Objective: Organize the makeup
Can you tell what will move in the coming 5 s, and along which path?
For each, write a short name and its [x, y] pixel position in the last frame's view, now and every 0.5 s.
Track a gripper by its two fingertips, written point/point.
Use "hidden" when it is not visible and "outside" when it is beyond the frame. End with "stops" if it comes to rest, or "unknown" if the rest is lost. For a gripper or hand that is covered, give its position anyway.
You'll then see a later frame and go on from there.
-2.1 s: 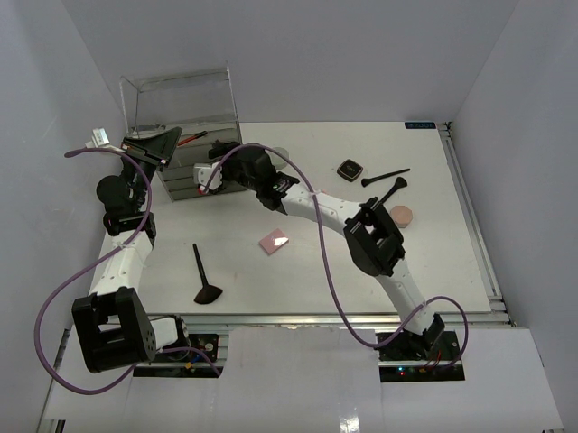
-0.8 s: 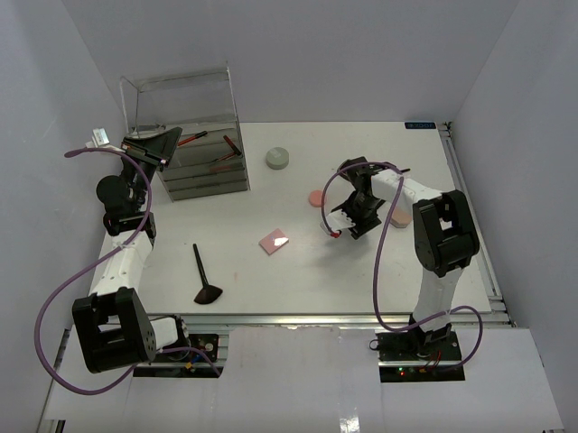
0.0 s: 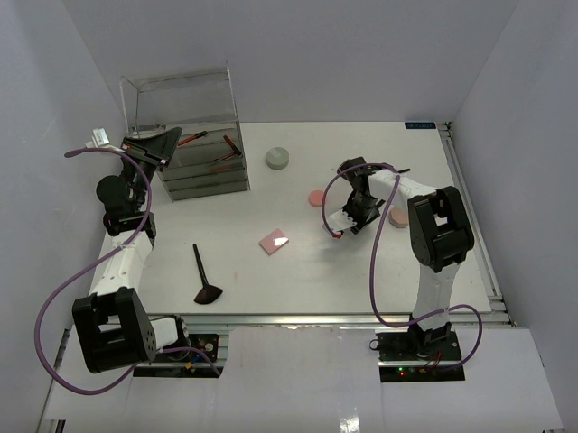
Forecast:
clear organizer lid: [179, 105] [179, 105] [179, 105] [179, 105] [179, 105] [179, 105] [179, 106] [182, 111] [187, 120] stops
lip gloss with silver cap: hidden hidden hidden hidden [213, 146] [209, 150] [204, 158] [201, 165] stops
red lip gloss with black cap: [192, 138] [192, 138] [192, 138] [192, 138] [192, 138] [192, 138] [192, 138] [192, 138] [194, 142] [198, 148] [202, 158]
robot's left gripper: [178, 129]/[179, 128] [178, 129]/[179, 128] [178, 129]/[178, 128] [178, 129]/[178, 127] [178, 129]/[178, 127] [178, 129]/[178, 128] [178, 129]/[178, 128] [178, 135]/[178, 133] [192, 196]/[196, 188] [200, 203]/[205, 188] [198, 188]/[201, 179]
robot's right gripper: [365, 223]/[357, 216] [361, 220]/[358, 218] [329, 212]/[326, 210] [238, 174]/[236, 170] [208, 162]/[207, 158] [209, 157]/[210, 146] [214, 173]/[212, 142] [221, 172]/[222, 139] [261, 215]/[258, 184] [339, 228]/[343, 203] [351, 228]/[355, 206]

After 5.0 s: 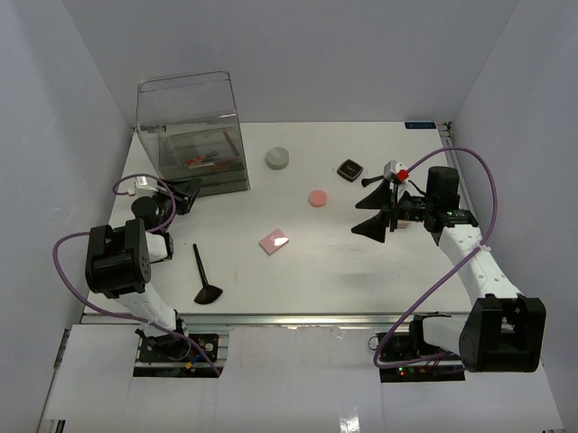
clear middle drawer: [204, 169] [204, 169] [204, 168] [206, 180] [206, 190] stops
black fan brush: [204, 275] [204, 275] [204, 275] [204, 275] [204, 275] [204, 275] [204, 275] [204, 275] [204, 275] [205, 274] [208, 223]
robot's left gripper: [198, 188]/[201, 179] [199, 183]/[200, 177] [199, 177]/[199, 175] [201, 191]/[201, 190] [203, 208]/[205, 200] [197, 210]/[206, 194] [186, 230]/[196, 212] [191, 271]/[204, 253] [194, 281]/[207, 272] [201, 276]/[204, 273] [212, 229]/[215, 226]
robot's right gripper: [351, 228]/[355, 206] [351, 228]/[355, 206] [351, 229]/[354, 207] [351, 228]/[354, 207] [351, 228]/[355, 207] [352, 227]/[357, 206] [356, 220]/[368, 202] [358, 218]/[371, 200] [358, 217]/[372, 199] [362, 216]/[376, 197] [362, 215]/[376, 197]

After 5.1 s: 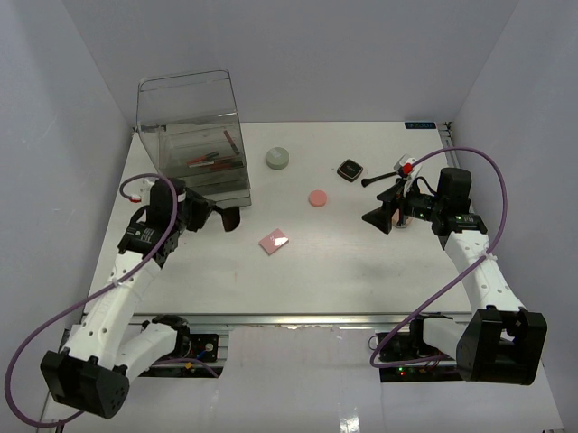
black fan brush: [210, 207] [215, 179] [201, 180] [204, 191] stops
black powder brush: [392, 200] [392, 200] [392, 200] [392, 200] [392, 200] [392, 200] [392, 200] [389, 201] [373, 199] [286, 178] [223, 186]
robot's left gripper: [211, 207]/[213, 203] [216, 181]/[216, 177] [202, 183]/[201, 176] [202, 184]/[205, 162] [198, 179]/[222, 176] [203, 199]/[229, 203] [202, 198]/[227, 202] [200, 199]/[226, 203] [199, 199]/[225, 203] [188, 198]/[215, 200] [156, 201]/[186, 193]
robot's right gripper: [362, 215]/[376, 197] [363, 215]/[377, 197] [363, 215]/[378, 196] [364, 215]/[378, 197] [383, 203]/[410, 202] [393, 183]/[415, 186] [384, 198]/[402, 200] [385, 204]/[392, 204] [373, 204]/[377, 204] [299, 198]/[301, 194] [232, 184]/[231, 180]

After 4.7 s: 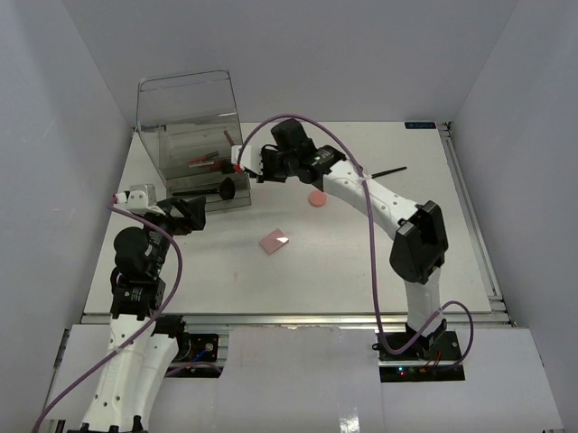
black powder brush: [246, 169] [211, 195] stops
slim black makeup brush: [381, 174] [381, 174] [381, 174] [381, 174] [381, 174] [381, 174] [382, 176] [384, 185] [387, 189] [322, 192] [246, 195]
robot's left gripper: [173, 197]/[203, 196] [148, 204]/[177, 193] [148, 204]/[177, 193] [165, 199]/[194, 194] [168, 199]/[197, 195] [168, 199]/[197, 195] [168, 199]/[197, 195] [168, 200]/[197, 195] [167, 199]/[196, 195] [166, 199]/[195, 195] [160, 199]/[190, 194]
robot's right gripper: [259, 175]/[259, 171] [222, 195]/[221, 191] [220, 194]/[218, 173] [350, 182]/[354, 157] [382, 178]/[382, 159] [382, 178]/[380, 165] [383, 182]/[379, 174] [385, 192]/[381, 185] [384, 195]/[382, 192] [362, 198]/[361, 196] [249, 202]/[248, 199]

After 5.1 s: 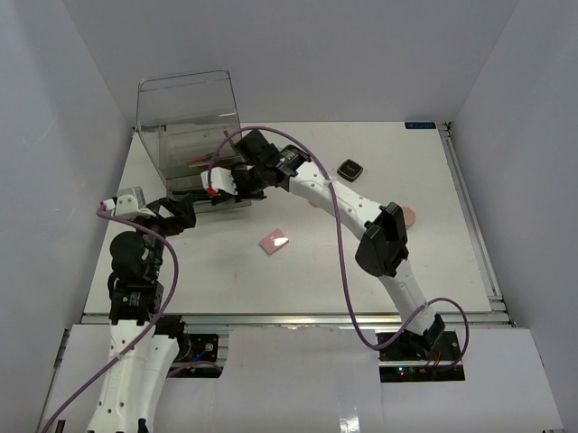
clear middle drawer: [206, 190] [206, 190] [206, 190] [206, 190] [206, 189] [205, 177] [204, 168] stops
black fan brush: [204, 191] [204, 191] [204, 191] [204, 191] [204, 190] [204, 179] [203, 172] [203, 169] stops
black powder brush: [209, 197] [209, 197] [209, 197] [209, 197] [209, 196] [208, 185] [208, 177] [207, 173] stops
slim black makeup brush: [236, 196] [222, 190] [222, 189] [222, 189] [222, 189] [221, 177] [220, 170] stops
robot's left gripper: [159, 200]/[189, 194] [155, 200]/[185, 193] [188, 197]/[204, 196] [205, 220]/[205, 220] [201, 218]/[202, 216] [201, 197]/[203, 187] [204, 190]/[207, 179] [204, 186]/[209, 173] [207, 194]/[210, 184] [208, 187]/[210, 179] [208, 191]/[210, 184]
robot's right gripper: [237, 200]/[237, 197] [212, 185]/[213, 174] [244, 191]/[246, 177] [321, 222]/[322, 221] [327, 205]/[328, 204] [329, 204]/[329, 203] [332, 202]/[332, 201] stops

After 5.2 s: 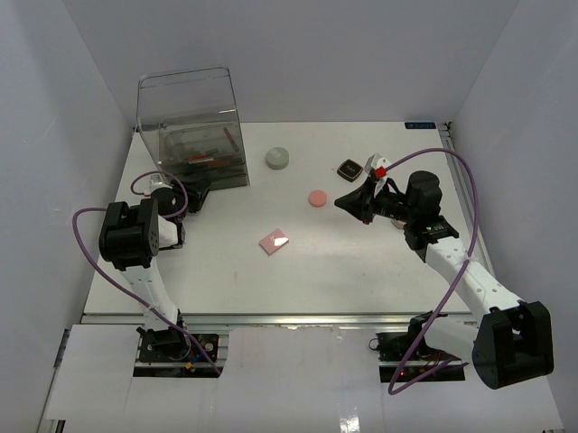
clear bottom drawer: [207, 171] [207, 171] [206, 173] [207, 190] stops
robot's left gripper: [207, 188]/[209, 182] [207, 185]/[208, 179] [208, 182]/[208, 180] [210, 205]/[210, 203] [210, 215]/[214, 203] [201, 201]/[216, 192] [258, 208]/[279, 218] [272, 227]/[290, 247] [269, 229]/[286, 249] [270, 230]/[286, 250] [272, 234]/[286, 250]
robot's right gripper: [334, 201]/[335, 201] [335, 201]/[335, 201] [335, 201]/[335, 201] [336, 201]/[336, 200] [339, 199]/[340, 198] [339, 215]/[346, 197] [348, 222]/[356, 197] stops

